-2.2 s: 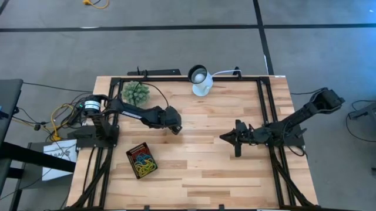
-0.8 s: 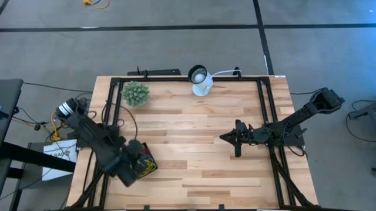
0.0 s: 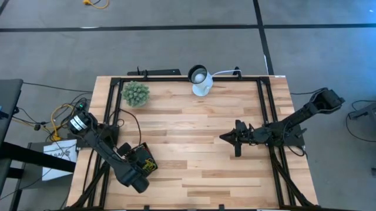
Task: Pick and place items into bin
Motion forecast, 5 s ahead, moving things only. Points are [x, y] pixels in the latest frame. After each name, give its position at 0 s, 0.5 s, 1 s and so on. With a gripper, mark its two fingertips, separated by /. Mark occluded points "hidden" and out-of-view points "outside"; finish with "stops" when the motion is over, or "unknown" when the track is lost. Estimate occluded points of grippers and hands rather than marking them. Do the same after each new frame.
robot's left gripper: [138, 153]/[140, 156] [146, 135]/[149, 140] [130, 110]/[132, 115] [136, 131]/[136, 137] [136, 121]/[136, 127] [141, 123]/[141, 129] [143, 118]/[144, 123] [146, 121]/[146, 126] stops
robot's right gripper: [219, 137]/[219, 137] [229, 129]/[229, 129] [241, 117]/[241, 117] [242, 116]/[242, 116] [244, 109]/[244, 109] [240, 109]/[240, 109] [237, 113]/[237, 113] [235, 119]/[235, 119] stops

